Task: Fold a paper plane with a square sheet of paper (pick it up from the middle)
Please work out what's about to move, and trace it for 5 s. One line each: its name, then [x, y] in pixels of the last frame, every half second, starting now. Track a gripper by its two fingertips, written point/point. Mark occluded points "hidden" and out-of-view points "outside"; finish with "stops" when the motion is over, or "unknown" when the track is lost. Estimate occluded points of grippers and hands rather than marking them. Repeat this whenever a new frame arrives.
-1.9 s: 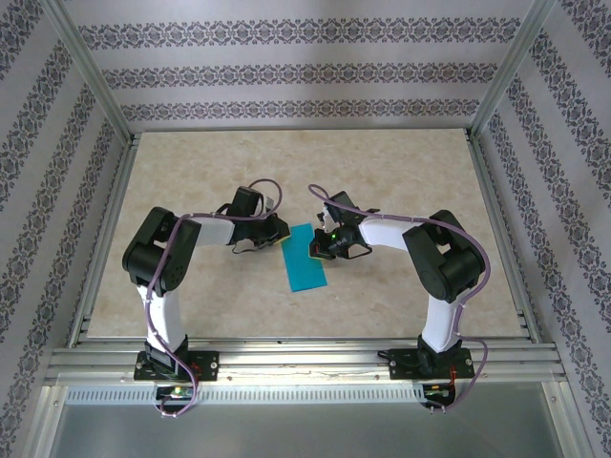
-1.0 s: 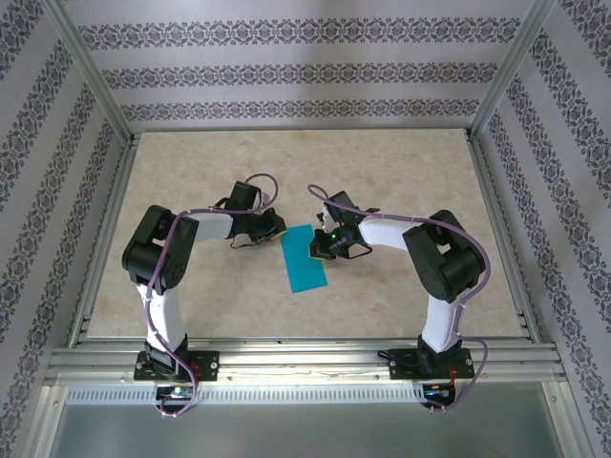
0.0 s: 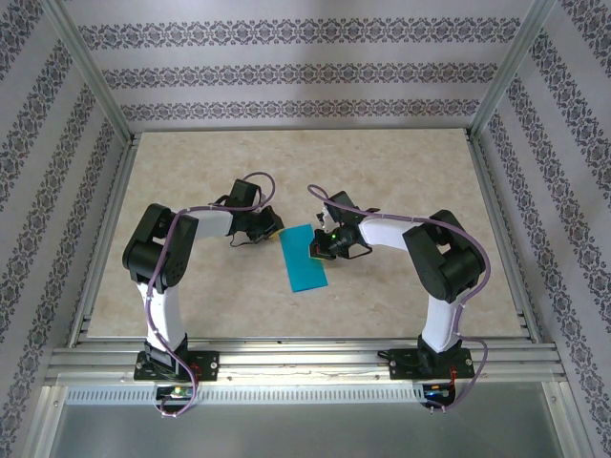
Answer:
robot's left gripper: [279, 230]/[281, 228] [272, 223]/[275, 221] [281, 226]/[284, 225] [288, 274]/[289, 274] [289, 269]/[290, 268] [297, 285]/[297, 285] [296, 278]/[297, 278] [292, 238]/[293, 238] [291, 247]/[292, 246] [294, 245]/[294, 244] [295, 242]/[295, 242]
robot's right gripper: [313, 256]/[313, 256] [313, 256]/[313, 256] [313, 256]/[313, 256] [313, 256]/[313, 256] [313, 256]/[313, 256] [313, 257]/[314, 257] [313, 257]/[313, 257] [317, 250]/[317, 250] [336, 264]/[339, 266] [324, 275]/[331, 279] [326, 275]/[333, 279]

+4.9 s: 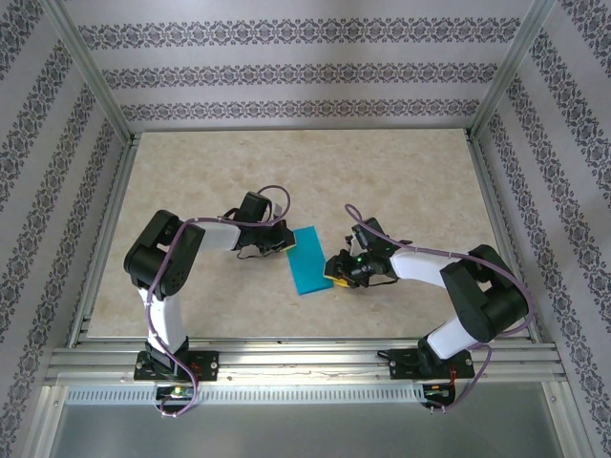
robot's left gripper: [294, 243]/[294, 243] [298, 240]/[298, 240] [303, 235]/[304, 234] [303, 223]/[309, 223] [310, 268]/[321, 277] [321, 271]/[331, 287] [319, 270]/[328, 284] [322, 273]/[325, 278] [321, 274]/[322, 275] [314, 265]/[314, 266] [316, 267]/[316, 267]
robot's right gripper: [325, 275]/[333, 279] [322, 272]/[328, 276] [321, 258]/[326, 262] [320, 254]/[324, 257] [320, 252]/[323, 255] [320, 251]/[323, 255] [320, 251]/[323, 255] [320, 251]/[323, 255] [322, 250]/[325, 253] [337, 252]/[340, 255] [327, 267]/[327, 267]

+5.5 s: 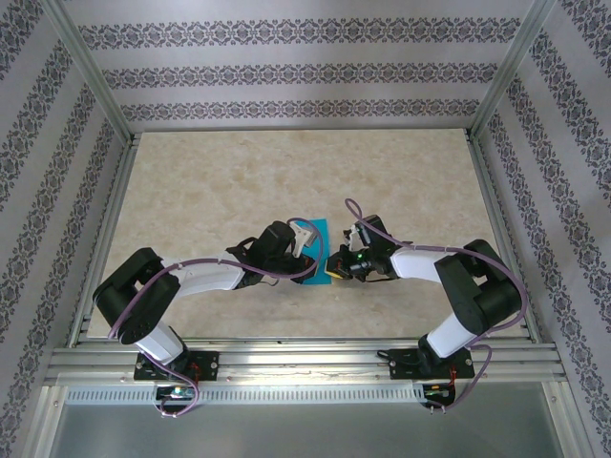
folded blue paper: [311, 251] [308, 251] [307, 251] [303, 250] [301, 250] [301, 251] [306, 252] [303, 246] stops
robot's left gripper: [316, 267]/[316, 267] [314, 269]/[315, 269] [314, 270]/[315, 270] [313, 270]/[316, 271] [313, 269]/[314, 269] [314, 269]/[314, 269] [309, 264]/[309, 264] [306, 266]/[306, 267] [306, 267]/[306, 267] [306, 267]/[307, 267] [303, 260]/[303, 261]

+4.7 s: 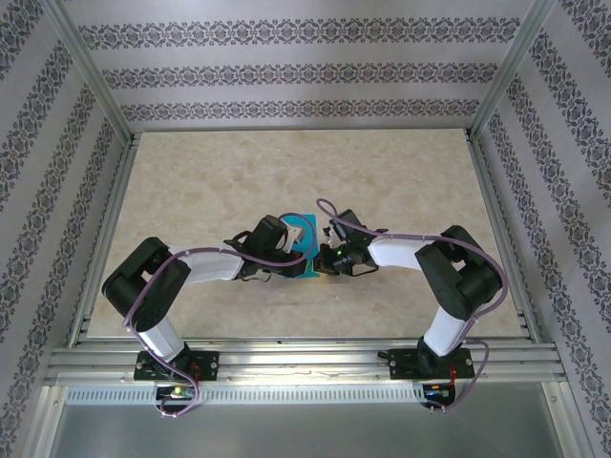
folded blue paper: [301, 245] [307, 246] [310, 247] [311, 248] [313, 247] stops
robot's left gripper: [305, 266]/[306, 266] [303, 258]/[304, 258] [300, 262]/[301, 262] [300, 262]/[300, 262] [300, 261]/[301, 261] [302, 255]/[303, 255] stops

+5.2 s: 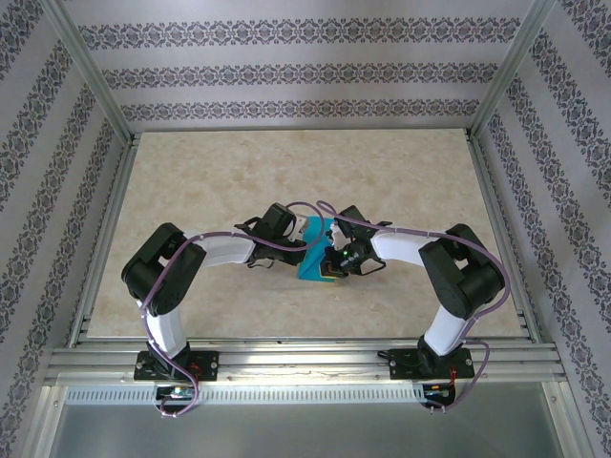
robot's right gripper: [322, 275]/[323, 275] [322, 275]/[323, 275] [323, 275]/[323, 275] [328, 275]/[329, 275] [326, 274]/[326, 275] [326, 276]/[326, 276] [326, 276]/[326, 276] [326, 274]/[328, 274] [319, 248]/[319, 248] [319, 250]/[319, 250] [323, 257]/[323, 257]

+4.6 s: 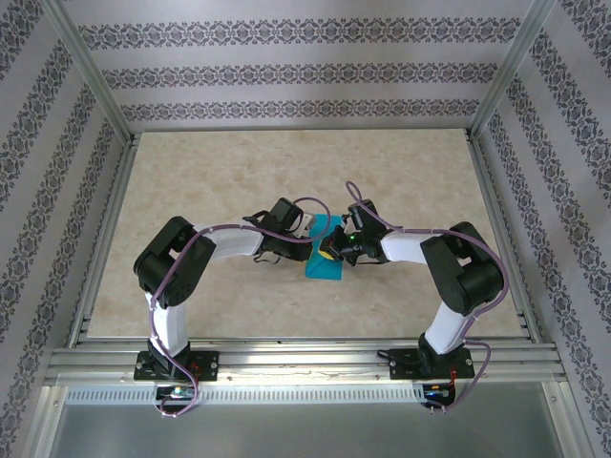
robot's right gripper: [320, 250]/[320, 251] [324, 256]/[324, 256] [327, 250]/[327, 250] [335, 246]/[335, 247] [347, 244]/[347, 244] [329, 249]/[329, 249] stops

